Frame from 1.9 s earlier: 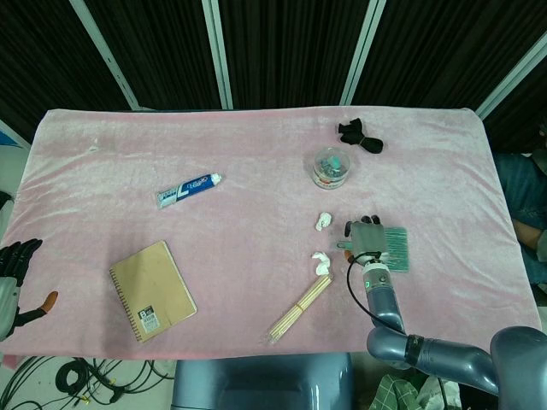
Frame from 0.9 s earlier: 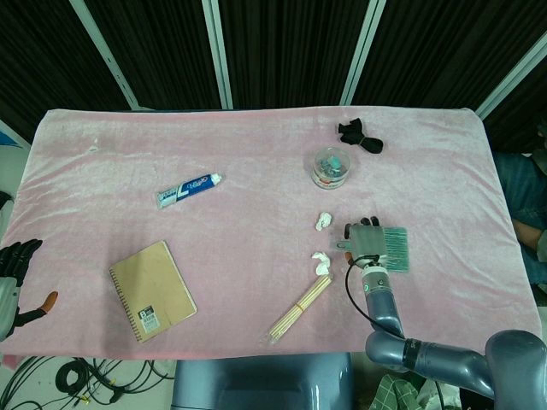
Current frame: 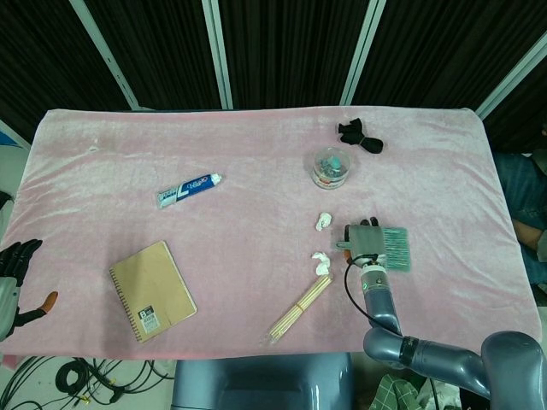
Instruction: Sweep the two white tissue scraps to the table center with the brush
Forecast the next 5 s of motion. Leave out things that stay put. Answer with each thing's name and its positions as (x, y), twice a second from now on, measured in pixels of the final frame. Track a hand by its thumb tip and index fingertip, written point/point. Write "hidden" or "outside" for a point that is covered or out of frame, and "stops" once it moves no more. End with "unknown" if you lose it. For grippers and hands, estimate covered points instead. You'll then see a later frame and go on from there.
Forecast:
green hand brush: (379, 248) (374, 248) (349, 235) (337, 222) (333, 215) (325, 217) (299, 227) (274, 235) (282, 230) (320, 227) (326, 238)
crumpled white tissue scrap: (324, 221) (324, 221) hidden hidden (324, 221) hidden hidden hidden (277, 236) stops
right robot hand: (346, 250)/(347, 241) (344, 248)/(344, 239) (325, 229)/(327, 220) (315, 214)/(318, 205) (310, 210)/(312, 202) (302, 216)/(303, 207) (277, 222)/(278, 213) (255, 226)/(255, 216) (264, 224)/(263, 214) (296, 227)/(297, 216) (302, 234)/(303, 224)

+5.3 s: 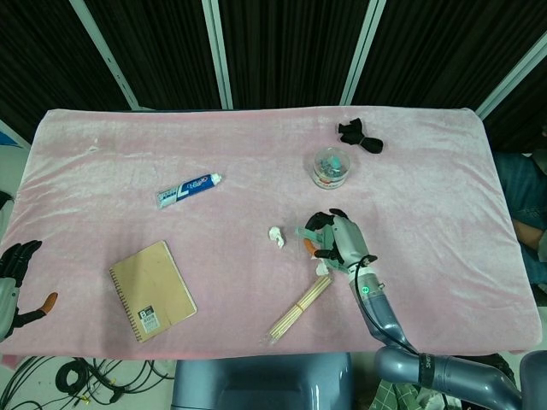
green hand brush: (329, 245) (316, 245) (303, 243) (289, 243) (292, 242) (293, 241) (279, 248) (262, 256) (276, 240) (317, 221) (352, 219)
crumpled white tissue scrap: (276, 237) (276, 237) (276, 237) (276, 237) (276, 237) (276, 237) hidden hidden (260, 237) stops
curled white tissue scrap: (321, 264) (318, 264) (312, 264) (290, 264) (280, 265) (280, 265) hidden hidden hidden (262, 268) (262, 268)
right robot hand: (305, 239)/(307, 229) (295, 237)/(297, 227) (285, 231)/(288, 221) (278, 229)/(281, 219) (281, 231)/(284, 220) (278, 235)/(280, 224) (262, 244)/(263, 233) (244, 252)/(245, 241) (259, 235)/(260, 224) (294, 220)/(294, 209) (321, 226)/(320, 216)

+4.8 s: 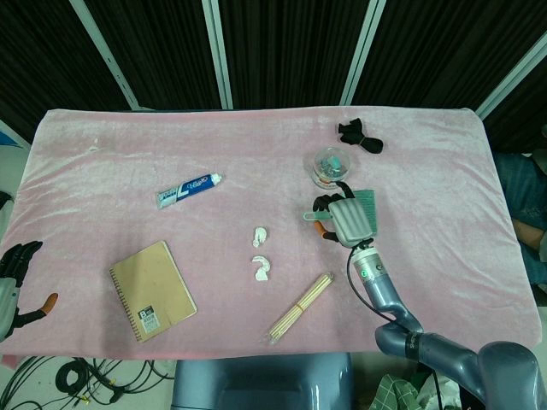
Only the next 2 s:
green hand brush: (346, 214) (360, 226) (359, 232) stops
right robot hand: (316, 221)/(315, 211) (328, 233)/(327, 224) (329, 240)/(327, 231) (332, 243)/(328, 213) (351, 236)/(347, 199)

